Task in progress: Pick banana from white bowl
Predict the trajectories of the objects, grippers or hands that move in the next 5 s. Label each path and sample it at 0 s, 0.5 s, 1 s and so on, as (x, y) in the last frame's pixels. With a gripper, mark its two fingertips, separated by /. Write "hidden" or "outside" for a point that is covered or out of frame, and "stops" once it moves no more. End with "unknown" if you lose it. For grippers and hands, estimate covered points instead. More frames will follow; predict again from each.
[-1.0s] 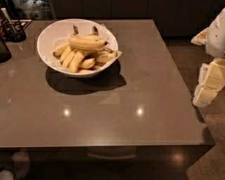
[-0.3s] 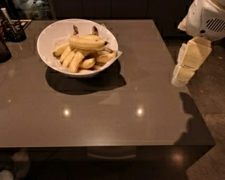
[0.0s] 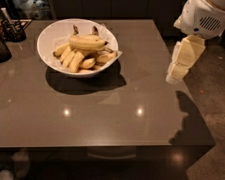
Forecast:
robot gripper: (172, 82)/(174, 26) (148, 67)/(155, 15) (140, 63)/(149, 11) (126, 54)/(136, 5) (116, 49)/(128, 3) (108, 46)/(121, 2) (98, 43)/(112, 1) (89, 41)/(105, 1) (85, 41)/(103, 2) (79, 41)/(98, 9) (75, 43)/(92, 17)

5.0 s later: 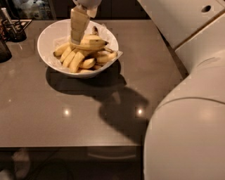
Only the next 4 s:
yellow banana: (87, 42) (87, 42) (87, 42) (87, 42) (86, 42) (86, 39) (88, 31) (99, 37) (110, 43)
robot gripper: (75, 43)/(92, 17) (73, 47)/(89, 22) (73, 50)/(88, 27) (74, 53)/(87, 34) (76, 53)/(85, 38) (79, 49)/(85, 36) (82, 40)/(88, 28) (97, 49)/(101, 35) (111, 57)/(114, 41)

